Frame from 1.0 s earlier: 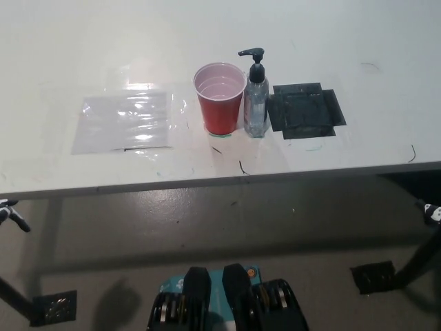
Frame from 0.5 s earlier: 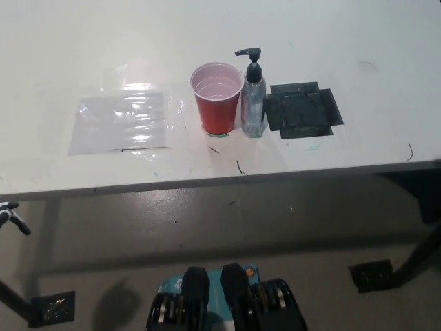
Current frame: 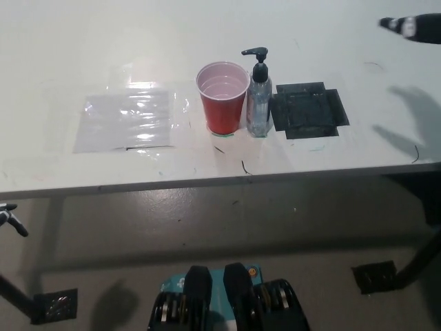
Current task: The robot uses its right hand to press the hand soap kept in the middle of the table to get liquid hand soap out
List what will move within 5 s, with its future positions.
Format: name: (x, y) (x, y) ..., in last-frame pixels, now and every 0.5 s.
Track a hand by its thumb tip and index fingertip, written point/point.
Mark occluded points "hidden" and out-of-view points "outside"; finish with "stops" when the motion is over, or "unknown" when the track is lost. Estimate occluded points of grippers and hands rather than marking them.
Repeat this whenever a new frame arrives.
left robot hand: (26, 235)/(17, 206) (26, 234)/(16, 205) (27, 237)/(17, 208) (30, 237)/(21, 208) (30, 234)/(21, 204) (27, 223)/(17, 194) (27, 210)/(17, 179) (25, 205)/(15, 175) (27, 192)/(16, 161) (28, 184)/(18, 154) (25, 183)/(15, 152)
right robot hand: (380, 23)/(403, 0) (317, 57)/(315, 0) (258, 77)/(245, 0) (241, 101)/(213, 20) (244, 114)/(217, 36) (244, 124)/(217, 49) (254, 127)/(219, 58) (269, 122)/(229, 59) (262, 126)/(228, 58) (251, 130)/(222, 59) (253, 130)/(223, 60)

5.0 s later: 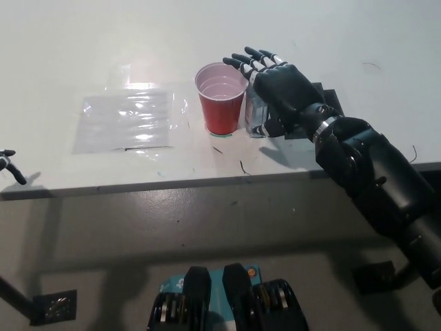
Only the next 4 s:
left robot hand: (25, 183)/(15, 152) (23, 181)/(13, 150) (22, 189)/(12, 159) (21, 212)/(12, 183) (18, 224)/(8, 195) (17, 228)/(6, 200) (16, 234)/(6, 205) stops
right robot hand: (253, 130)/(223, 60) (247, 130)/(220, 59) (249, 127)/(222, 56) (253, 105)/(226, 44) (240, 18)/(227, 0) (274, 16)/(278, 0) (351, 66)/(373, 8) (390, 163)/(419, 79) (400, 201)/(435, 128)

